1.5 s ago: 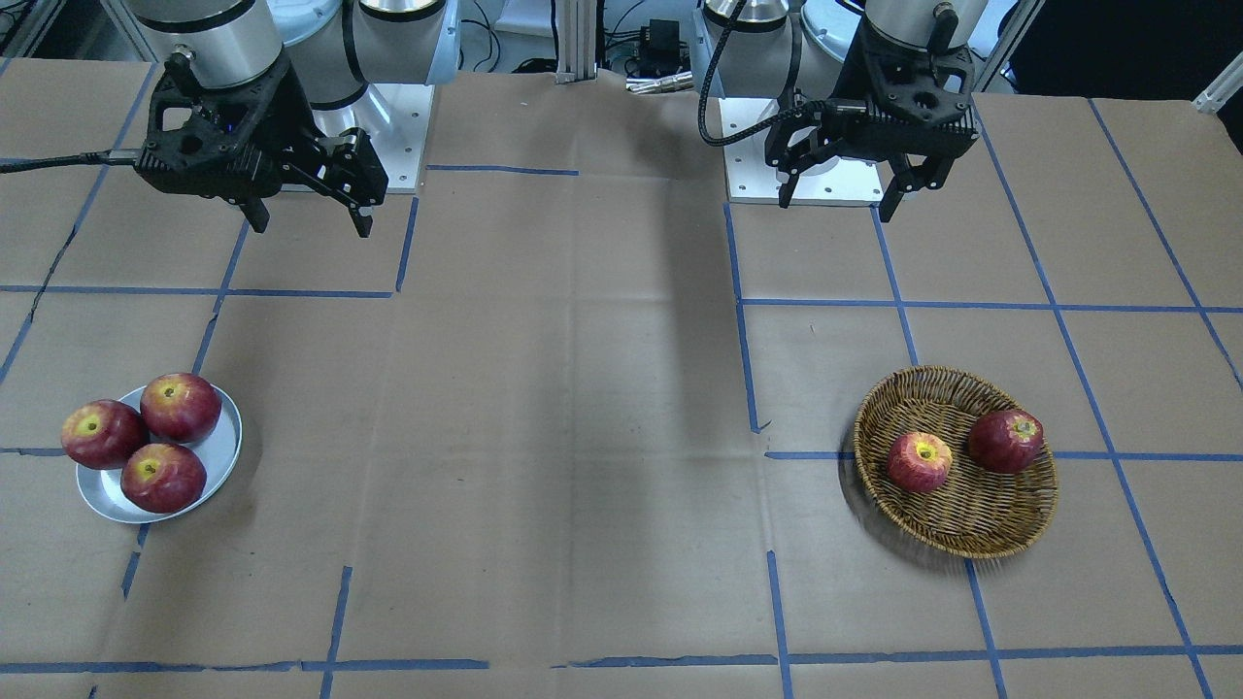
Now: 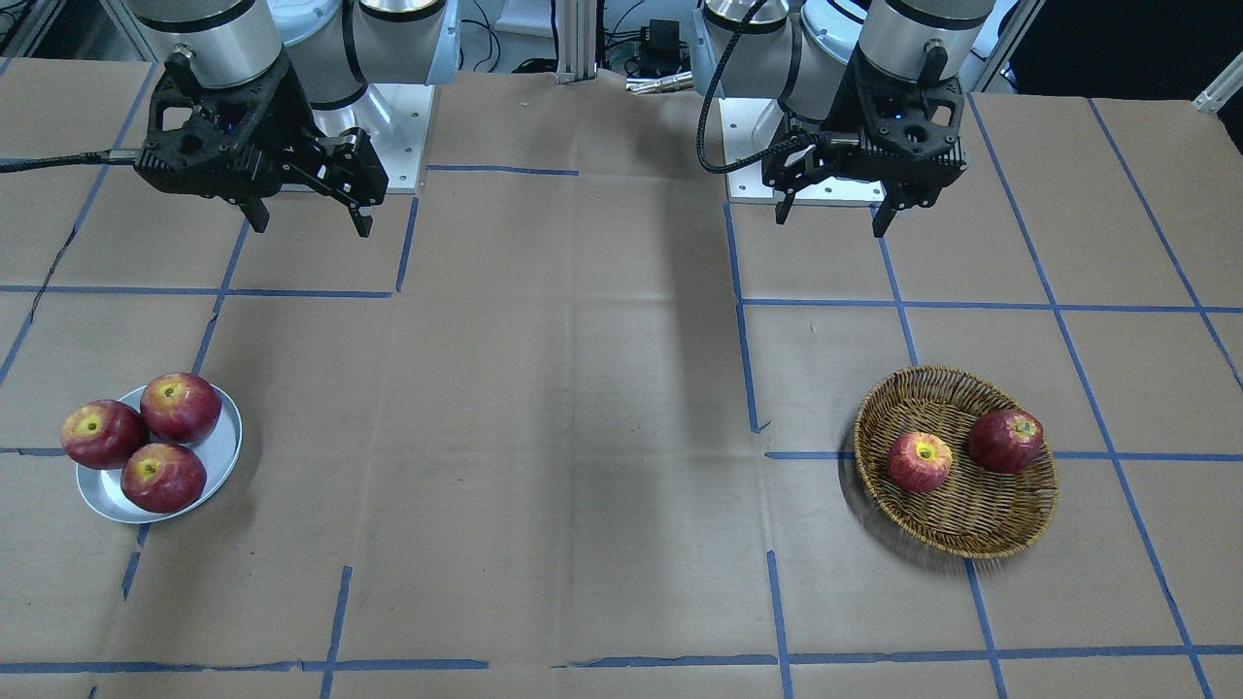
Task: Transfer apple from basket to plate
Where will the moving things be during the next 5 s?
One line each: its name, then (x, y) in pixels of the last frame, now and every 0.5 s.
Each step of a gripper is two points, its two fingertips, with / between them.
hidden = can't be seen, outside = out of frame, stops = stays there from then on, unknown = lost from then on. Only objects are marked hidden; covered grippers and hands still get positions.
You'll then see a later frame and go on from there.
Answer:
red-yellow apple: (921, 460) (921, 460) (921, 460) (921, 460) (921, 460) (921, 460) (921, 460) (922, 461) (928, 465) (934, 470) (810, 447)
robot's left gripper: (871, 234)/(782, 221) (871, 247)/(784, 236) (920, 299)/(836, 282) (942, 383)/(864, 361) (965, 448)/(891, 422) (976, 480)/(904, 451) (963, 478)/(894, 449) (943, 475)/(879, 447) (949, 477)/(895, 457) (956, 478)/(910, 463) (860, 454)/(811, 443)

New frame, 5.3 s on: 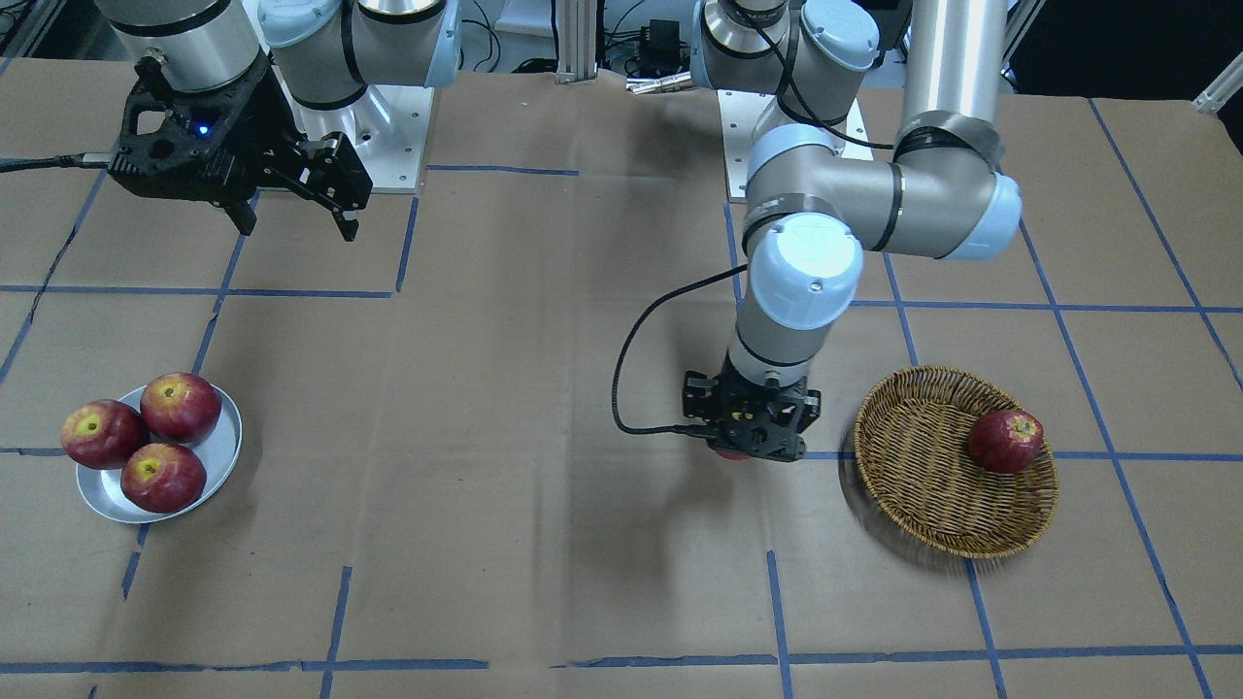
red-yellow apple: (738, 433) (597, 456) (570, 462) stops
robot's left gripper: (760, 439)/(712, 431) (620, 462)/(574, 453) (589, 471)/(544, 461) (590, 471)/(545, 461) (591, 473)/(547, 463) (599, 472)/(540, 458) (618, 450)/(543, 435) (752, 342)/(663, 327) (912, 244)/(815, 229) (924, 230)/(827, 215) (918, 235)/(823, 221)
robot's right gripper: (349, 234)/(255, 228) (349, 231)/(255, 226) (347, 232)/(254, 227) (348, 233)/(255, 228) (349, 234)/(256, 229) (351, 235)/(259, 229) (350, 235)/(257, 230) (346, 237)/(253, 231) (375, 283)/(283, 274) (510, 371)/(422, 362) (587, 449)/(508, 436)

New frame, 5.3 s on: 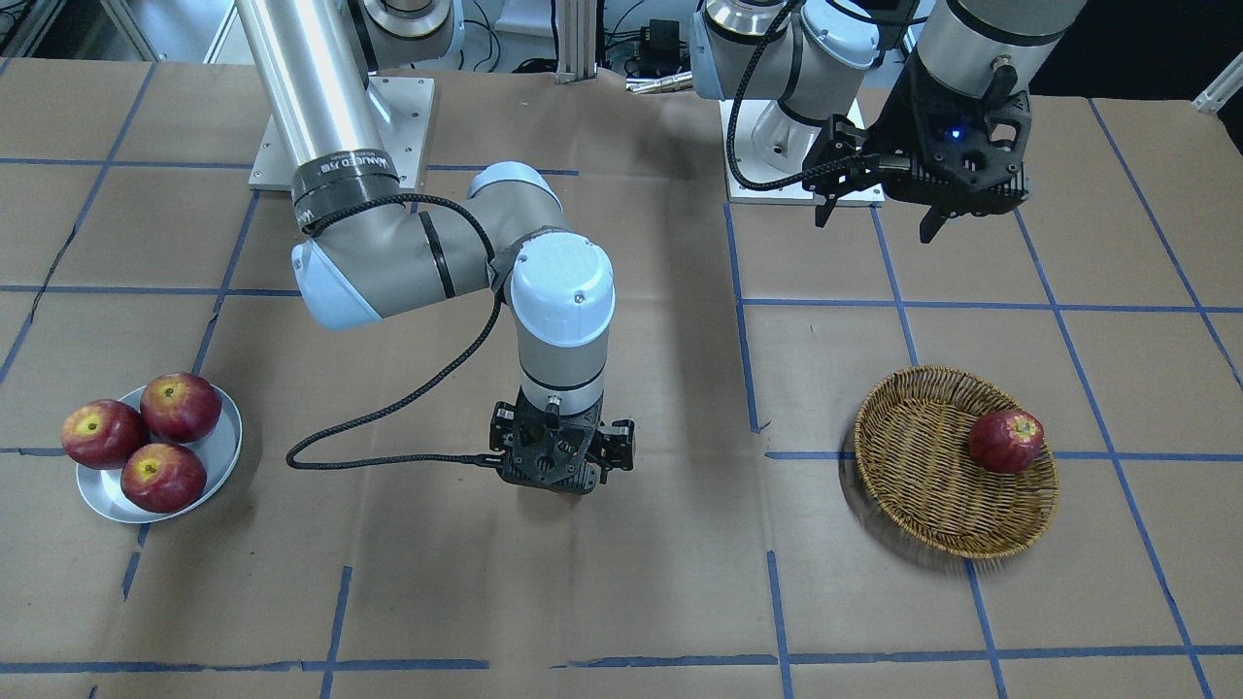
red-yellow apple: (565, 464) (565, 464) (562, 470) (509, 465) (378, 432) (244, 426) (109, 422) stops
robot's left gripper: (917, 238)/(822, 223) (914, 233)/(818, 217) (898, 226)/(802, 209) stops
robot's right gripper: (599, 470)/(525, 459) (594, 469)/(524, 458) (587, 467)/(530, 459) (575, 478)/(526, 471) (425, 434)/(366, 431) (175, 402)/(110, 410) (122, 412)/(66, 425) (146, 421)/(93, 432) (145, 420)/(91, 431) (146, 413)/(60, 429) (126, 394)/(31, 410)

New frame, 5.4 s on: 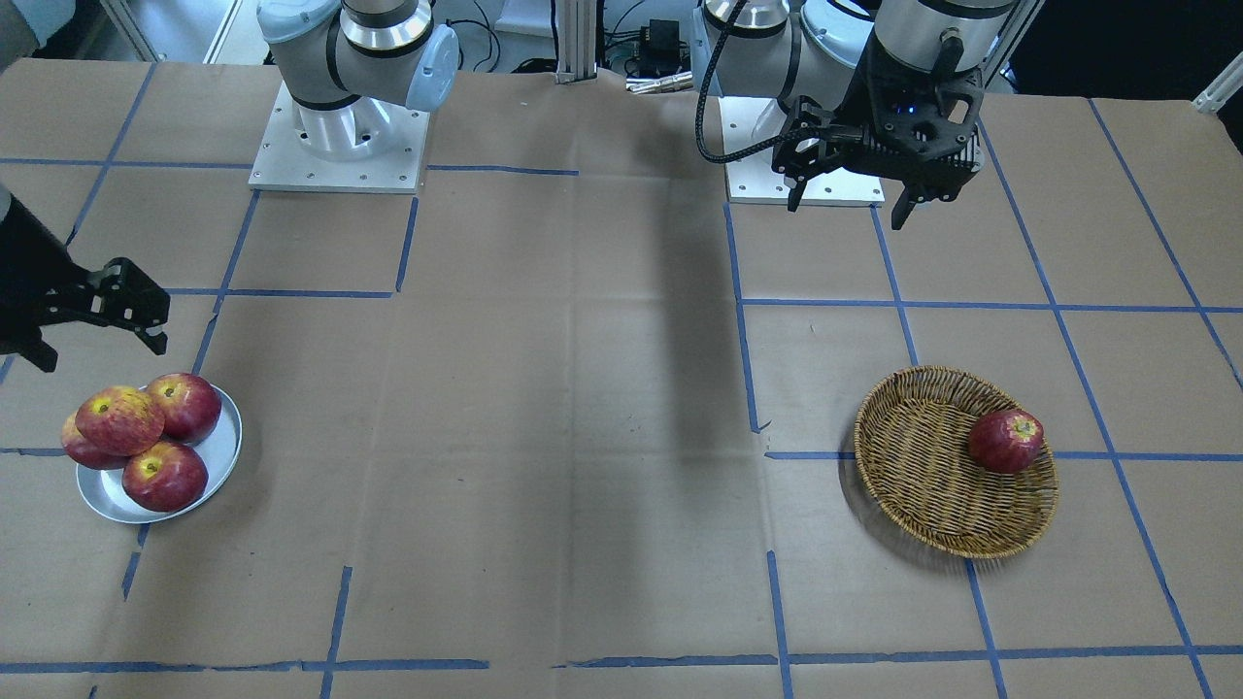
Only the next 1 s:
robot's right gripper: (162, 346)/(60, 362) (298, 244)/(197, 246) (344, 210)/(248, 208)

